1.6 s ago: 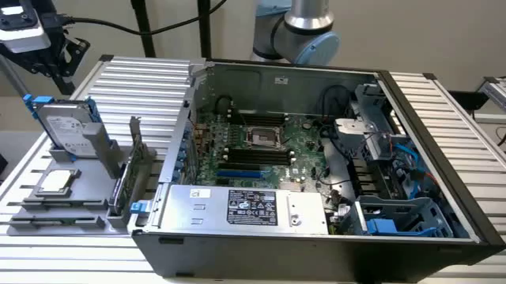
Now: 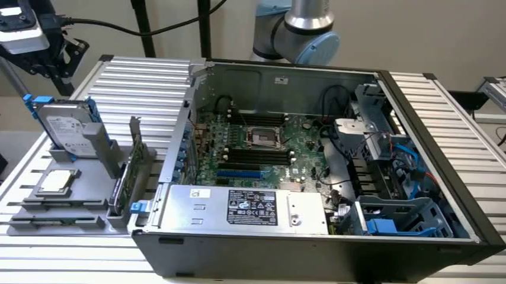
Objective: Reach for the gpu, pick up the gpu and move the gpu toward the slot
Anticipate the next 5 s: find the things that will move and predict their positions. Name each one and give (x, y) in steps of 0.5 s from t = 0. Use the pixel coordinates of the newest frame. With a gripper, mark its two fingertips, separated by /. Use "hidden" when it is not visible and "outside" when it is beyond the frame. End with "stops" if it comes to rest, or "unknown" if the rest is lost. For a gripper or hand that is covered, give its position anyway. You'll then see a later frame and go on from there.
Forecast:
black two-finger gripper: (66, 94)/(70, 93) (71, 100)/(76, 100) (77, 107)/(82, 106) (83, 113)/(88, 112) (89, 120)/(93, 119) (94, 126)/(99, 125) (99, 133)/(104, 132) (104, 140)/(109, 139) (108, 144)/(111, 143) stops

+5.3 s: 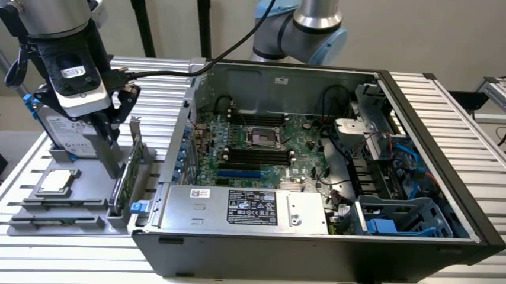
black two-finger gripper: (104, 144)/(115, 143) (98, 142)/(122, 141) (100, 145)/(123, 145) (102, 149)/(125, 148) (105, 152)/(127, 151) (107, 156)/(130, 155) (110, 159)/(132, 158) (112, 163)/(134, 162) (114, 166)/(136, 165) (116, 169)/(137, 168) (117, 172)/(137, 171)

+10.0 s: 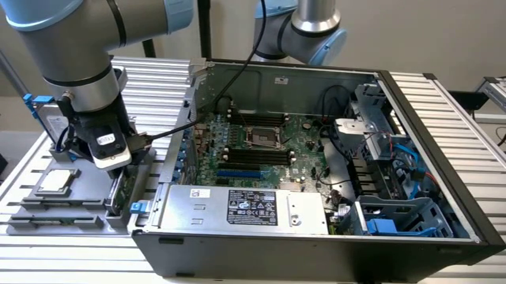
graphics card: (126, 171) (126, 170) (124, 166) (121, 161) (119, 155) (116, 149) (114, 142) (112, 136) (119, 127) (130, 119) (141, 113)
black two-finger gripper: (122, 178)/(130, 177) (122, 177)/(130, 176) (119, 171)/(128, 170) (115, 162)/(125, 161) (113, 154)/(123, 153) (111, 146)/(121, 145) (108, 138)/(119, 137) (106, 130)/(117, 129) (112, 120)/(125, 119) (122, 109)/(135, 109) (134, 100)/(148, 100)

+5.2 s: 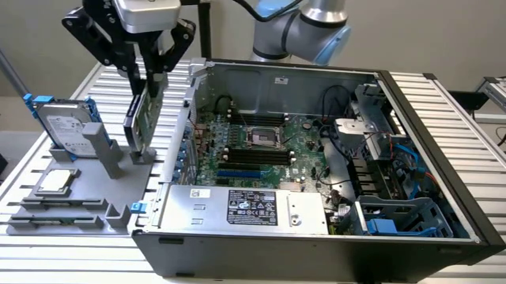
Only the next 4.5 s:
graphics card: (145, 110) (162, 112) (179, 113) (196, 114) (214, 115) (232, 117) (251, 119) (269, 119) (283, 117) (289, 115)
black two-finger gripper: (138, 96)/(153, 96) (156, 97)/(171, 98) (173, 98)/(189, 99) (191, 100)/(206, 100) (209, 101)/(224, 102) (227, 104)/(242, 105) (245, 105)/(260, 106) (263, 106)/(278, 107) (276, 103)/(291, 105) (282, 99)/(296, 101)

